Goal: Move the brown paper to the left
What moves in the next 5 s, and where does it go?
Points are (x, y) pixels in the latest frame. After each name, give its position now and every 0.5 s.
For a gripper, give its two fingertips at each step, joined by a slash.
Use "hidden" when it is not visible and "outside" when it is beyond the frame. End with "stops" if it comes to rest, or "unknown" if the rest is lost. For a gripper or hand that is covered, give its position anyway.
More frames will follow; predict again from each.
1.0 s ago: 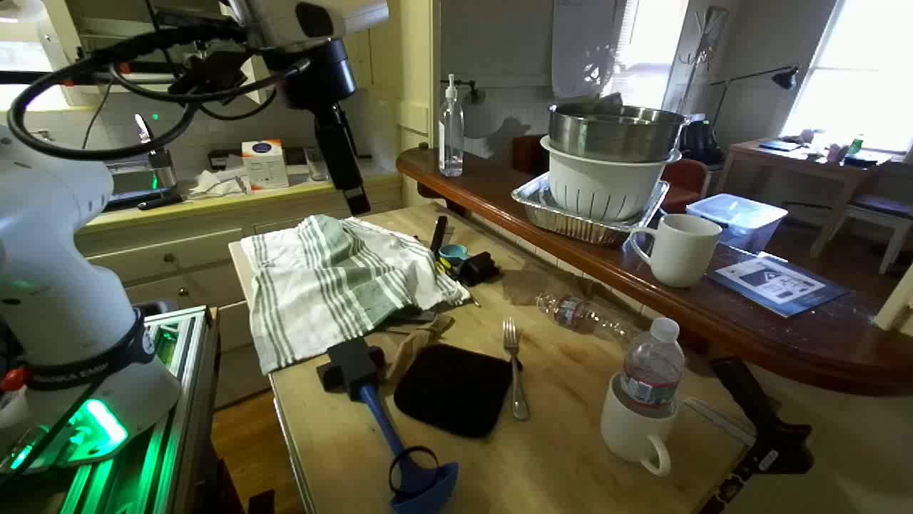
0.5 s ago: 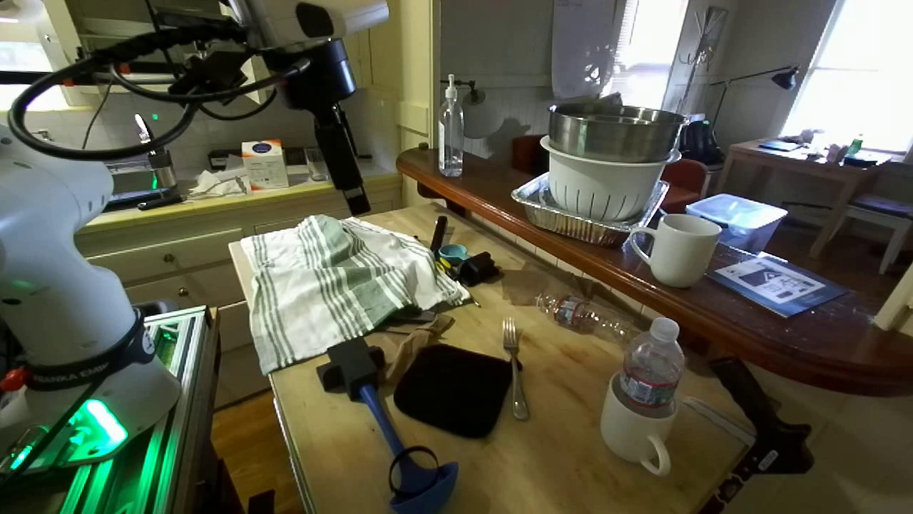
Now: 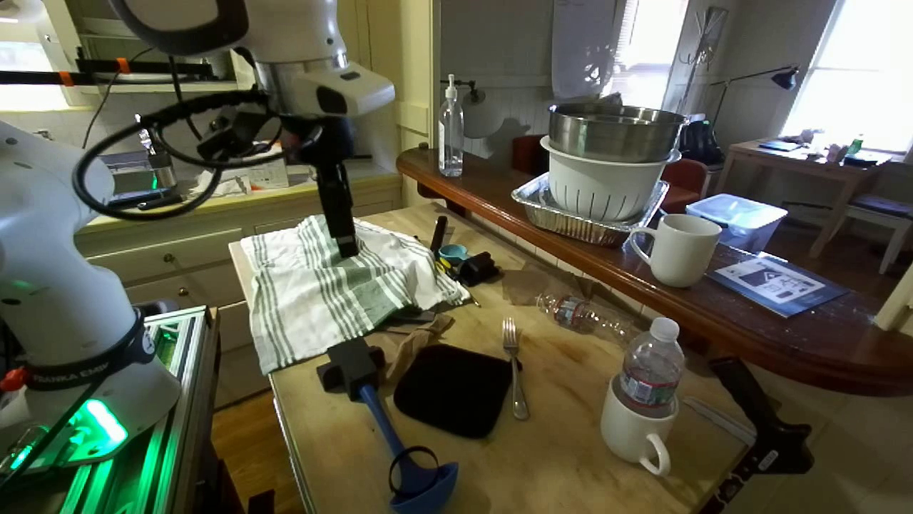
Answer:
brown paper: (405, 343) (405, 343) (405, 343) (405, 343) (405, 343) (405, 343) (405, 343) (405, 343) (405, 341) (407, 345) (389, 303)
gripper: (350, 256)/(345, 224) (367, 297)/(362, 263) (386, 310)/(375, 279) (397, 316)/(380, 288) (398, 320)/(382, 290) (401, 331)/(390, 312) (402, 343)/(392, 325) (405, 349)/(391, 327) (406, 345)/(397, 332) (404, 347)/(402, 344) (416, 303)/(414, 300)

